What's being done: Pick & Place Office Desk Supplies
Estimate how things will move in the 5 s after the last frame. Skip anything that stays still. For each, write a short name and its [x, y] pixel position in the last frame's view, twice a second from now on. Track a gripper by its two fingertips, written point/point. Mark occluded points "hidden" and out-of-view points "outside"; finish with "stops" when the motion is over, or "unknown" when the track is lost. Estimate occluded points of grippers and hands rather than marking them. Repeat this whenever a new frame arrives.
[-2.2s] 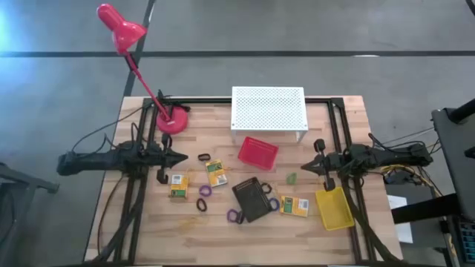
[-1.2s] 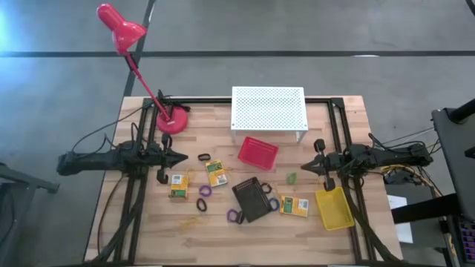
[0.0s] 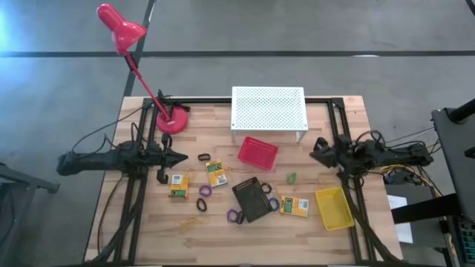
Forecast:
red plastic basket: [258, 153] [258, 153] [258, 153] [258, 153] [258, 153] [258, 155] [258, 167] [278, 109] [292, 100] [295, 99] [295, 99]
robot's right gripper: [309, 154]/[309, 154] [285, 155]/[285, 155] [259, 169]/[261, 165] [257, 172]/[259, 165] [260, 171]/[261, 165] [262, 170]/[262, 169] [267, 175]/[267, 174] [276, 118]/[276, 118] [286, 106]/[286, 106] [284, 107]/[284, 107] [278, 103]/[286, 102]

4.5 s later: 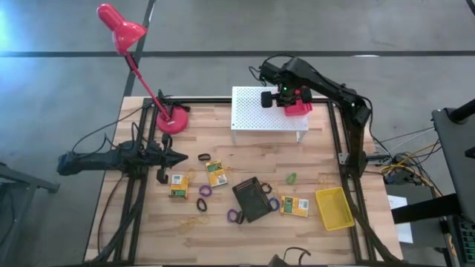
black plastic basket: [252, 200] [252, 200] [252, 200] [252, 200] [252, 200] [252, 200] [252, 200] [252, 200] [254, 188] [248, 127] [244, 96]
robot's left gripper: [188, 158]/[188, 158] [188, 158]/[188, 158] [186, 151]/[186, 151] [197, 152]/[197, 152] [228, 169]/[230, 173] [243, 174]/[247, 180] [245, 176]/[250, 183] [249, 179]/[250, 181] [248, 180]/[248, 180] [237, 115]/[237, 115] [230, 93]/[230, 93]
robot's right gripper: [284, 107]/[284, 107] [278, 103]/[286, 102] [283, 107]/[291, 103] [296, 137]/[303, 130] [308, 157]/[314, 150] [310, 156]/[314, 148] [312, 154]/[316, 147] [312, 154]/[316, 146] [313, 156]/[317, 149] [313, 154]/[317, 147] [312, 150]/[316, 144]

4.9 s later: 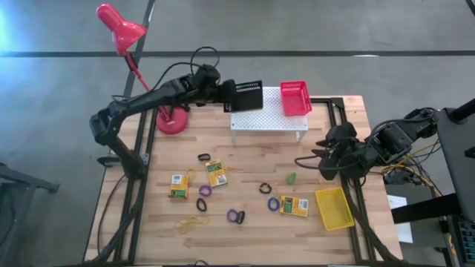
black plastic basket: [243, 96] [247, 96] [247, 104] [249, 104] [251, 104] [252, 104] [253, 103] [258, 99] stops
robot's left gripper: [229, 94]/[229, 94] [232, 93]/[233, 93] [232, 94]/[235, 93] [235, 88]/[239, 86] [242, 98]/[245, 101] [242, 104]/[243, 115] [239, 103]/[240, 112] [242, 109]/[243, 116] [231, 109]/[233, 115] [207, 118]/[210, 123] [204, 124]/[207, 128]
robot's right gripper: [312, 150]/[316, 144] [311, 148]/[315, 143] [311, 148]/[315, 143] [311, 148]/[314, 143] [311, 148]/[314, 143] [310, 147]/[314, 143] [307, 140]/[311, 138] [306, 139]/[309, 137] [284, 127]/[288, 123] [258, 111]/[264, 107] [250, 108]/[255, 104]

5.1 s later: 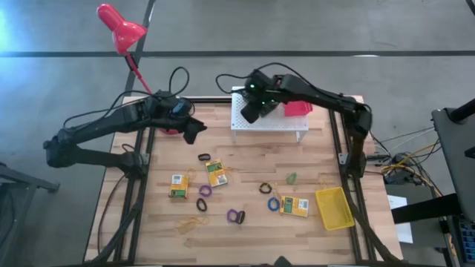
black plastic basket: [260, 97] [259, 99] [251, 96] [260, 92] stops
robot's right gripper: [251, 108]/[255, 104] [247, 110]/[249, 107] [250, 108]/[250, 107] [261, 104]/[261, 103] [263, 105]/[263, 102] [269, 101]/[271, 96] [290, 113]/[291, 108] [263, 116]/[263, 114] [262, 108]/[262, 107] [264, 105]/[264, 104] [267, 107]/[267, 106]

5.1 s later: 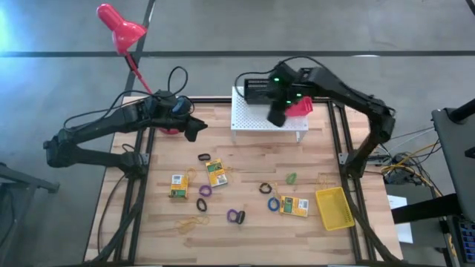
yellow plastic basket: [335, 208] [335, 208] [335, 208] [335, 208] [335, 208] [335, 208] [324, 201] [298, 182] [272, 163] [257, 144] [258, 123]
robot's right gripper: [273, 110]/[273, 109] [292, 123]/[292, 122] [286, 117]/[287, 116] [285, 115]/[285, 114] [299, 143]/[299, 142] [323, 199]/[330, 196] [318, 207]/[325, 204] [313, 210]/[313, 210] [270, 182]/[270, 182] [244, 141]/[244, 141] [249, 128]/[249, 128]

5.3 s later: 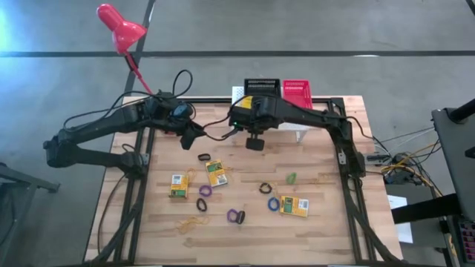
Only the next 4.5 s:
green hair tie: [292, 179] [292, 179] [292, 179] [292, 179] [292, 179] hidden hidden hidden hidden [279, 90]
robot's right gripper: [255, 125]/[255, 124] [258, 127]/[258, 126] [258, 122]/[259, 115] [258, 126]/[260, 116] [278, 153]/[281, 144] [284, 179]/[290, 173] [287, 185]/[291, 179] [283, 183]/[283, 183] [271, 156]/[271, 156] [287, 95]/[287, 95]

